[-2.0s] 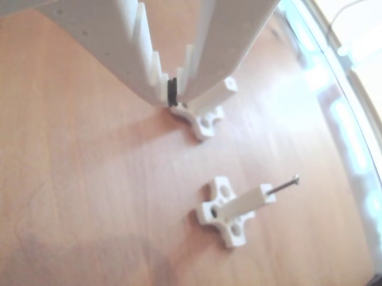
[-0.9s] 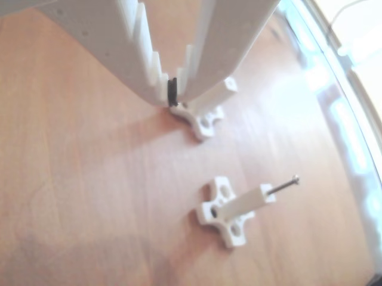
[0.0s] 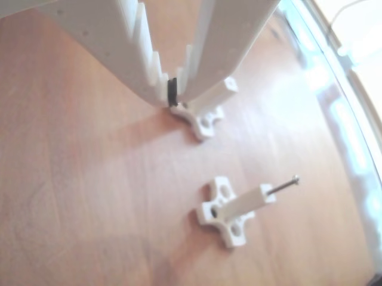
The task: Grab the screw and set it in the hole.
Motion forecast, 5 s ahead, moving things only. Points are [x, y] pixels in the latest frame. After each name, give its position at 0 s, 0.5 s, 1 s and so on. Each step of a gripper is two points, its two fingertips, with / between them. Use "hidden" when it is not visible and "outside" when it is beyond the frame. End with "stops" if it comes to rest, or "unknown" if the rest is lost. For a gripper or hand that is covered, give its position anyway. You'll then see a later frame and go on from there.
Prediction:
silver screw: [284, 185] [287, 193] [289, 197] [292, 199] [261, 187] [230, 175] [217, 164] [217, 154] [216, 144] [208, 135] [189, 120]
white robot gripper: [170, 105]/[175, 105] [170, 105]/[175, 105] [170, 105]/[175, 105] [170, 105]/[175, 105] [170, 107]/[176, 106] [171, 108]/[176, 108] [171, 109]/[186, 108] [171, 108]/[202, 108] [171, 108]/[215, 109] [171, 109]/[220, 110] [171, 108]/[225, 110]

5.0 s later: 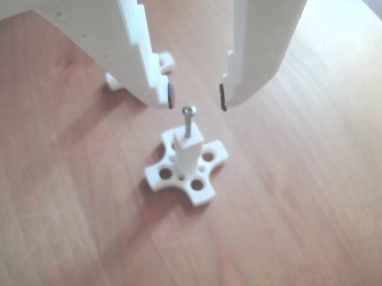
silver screw: [189, 120] [191, 127] [196, 121] [200, 113] [201, 109] [199, 107] [201, 105] [192, 106] [191, 100] [190, 100] [181, 102]
white robot gripper: [171, 108]/[225, 110] [171, 108]/[225, 110] [171, 107]/[225, 108] [171, 107]/[225, 108] [171, 107]/[225, 109] [171, 108]/[225, 109] [171, 107]/[224, 109] [171, 108]/[219, 110] [171, 107]/[214, 108] [171, 107]/[204, 108] [171, 107]/[190, 108]

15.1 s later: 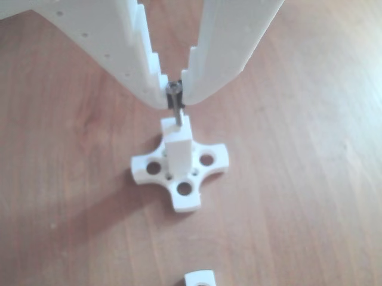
silver screw: [176, 103] [176, 103] [176, 103] [176, 103] [176, 103] [176, 103] [176, 101] [184, 98] [209, 91] [235, 85] [240, 106]
white robot gripper: [171, 108]/[183, 107] [171, 108]/[183, 107] [171, 108]/[183, 107] [171, 108]/[183, 107] [171, 108]/[183, 107] [171, 108]/[183, 107] [171, 108]/[186, 107] [171, 107]/[206, 107] [171, 107]/[250, 105] [171, 107]/[293, 103] [171, 107]/[307, 102]

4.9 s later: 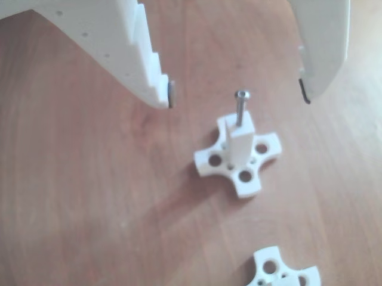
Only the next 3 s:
silver screw: [241, 107] [237, 101] [266, 66] [265, 72] [264, 77] [265, 77] [262, 71]
white robot gripper: [171, 107]/[309, 102] [171, 107]/[302, 102] [170, 107]/[175, 105] stops

